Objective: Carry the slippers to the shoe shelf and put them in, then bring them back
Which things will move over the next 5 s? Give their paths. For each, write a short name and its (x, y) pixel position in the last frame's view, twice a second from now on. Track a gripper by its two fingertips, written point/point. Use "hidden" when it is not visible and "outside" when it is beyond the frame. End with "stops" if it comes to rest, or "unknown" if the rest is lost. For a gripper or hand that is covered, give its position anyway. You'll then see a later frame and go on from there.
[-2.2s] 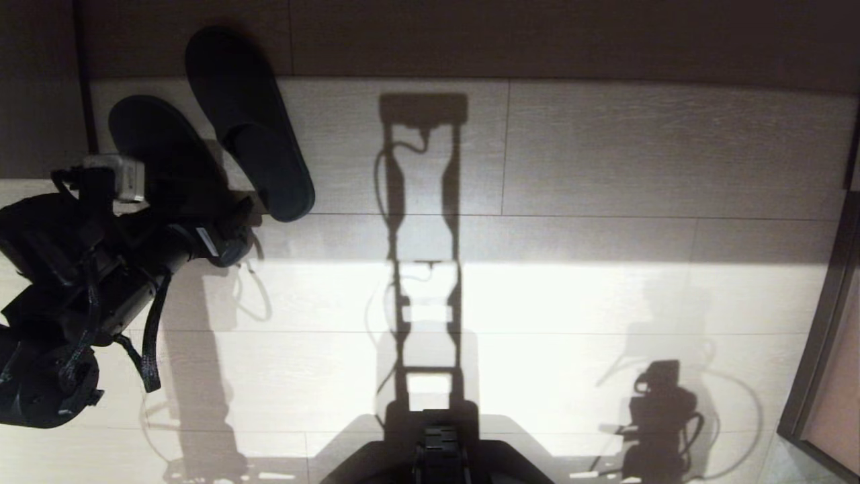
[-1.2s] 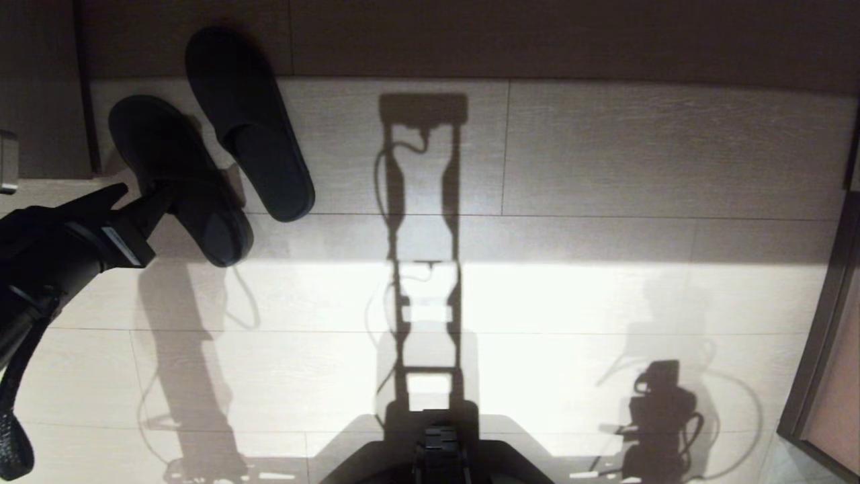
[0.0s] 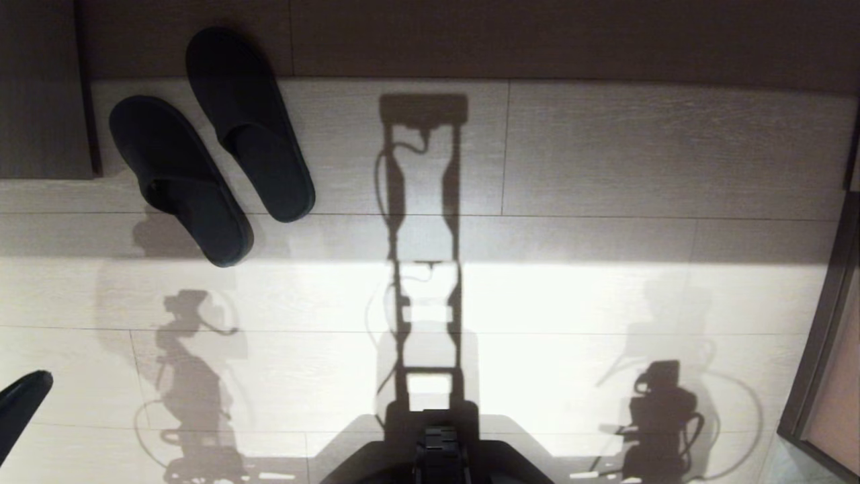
robot's left gripper: (26, 369)/(30, 370) (30, 457)/(35, 458) outside outside stops

